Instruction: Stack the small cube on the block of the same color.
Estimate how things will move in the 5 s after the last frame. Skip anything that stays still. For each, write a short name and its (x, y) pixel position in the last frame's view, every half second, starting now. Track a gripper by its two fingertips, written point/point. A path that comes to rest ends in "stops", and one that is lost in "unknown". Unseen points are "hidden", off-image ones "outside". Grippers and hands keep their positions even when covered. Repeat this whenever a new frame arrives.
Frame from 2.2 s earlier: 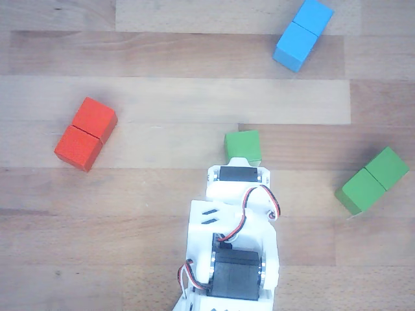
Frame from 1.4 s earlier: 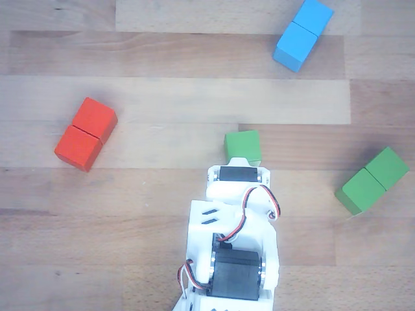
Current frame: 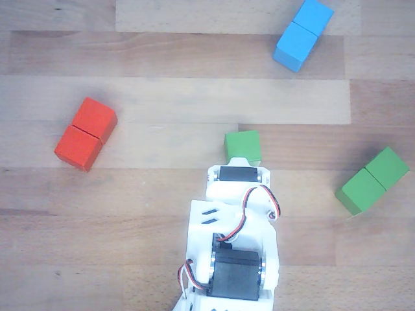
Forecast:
white robot gripper: (237, 170)/(237, 179) (243, 149)/(242, 158) (241, 143)/(240, 159) (240, 137)/(239, 160) (238, 130)/(238, 163) (237, 125)/(237, 168) (238, 123)/(237, 167) (241, 123)/(239, 166) (245, 123)/(243, 165) (245, 130)/(243, 163) (244, 137)/(243, 163)

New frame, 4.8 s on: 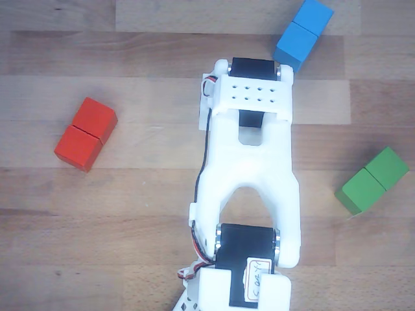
white robot gripper: (244, 137)/(243, 163) (244, 137)/(243, 163) (291, 99)/(286, 126) (358, 112)/(344, 136) (380, 129)/(363, 152) (391, 145)/(372, 166) (399, 158)/(378, 178) (399, 159)/(379, 179) (409, 150)/(379, 179) (401, 134)/(372, 166) (318, 71)/(306, 108)

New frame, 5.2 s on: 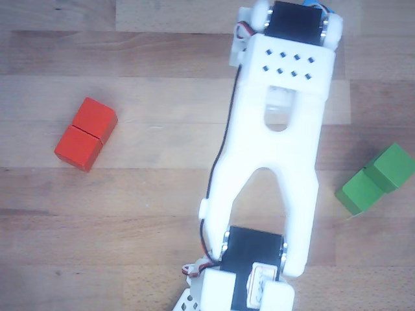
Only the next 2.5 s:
white robot gripper: (285, 45)/(279, 86) (270, 85)/(266, 114) (254, 124)/(252, 143) (240, 159)/(239, 169) (234, 171)/(234, 179) (235, 171)/(234, 179)

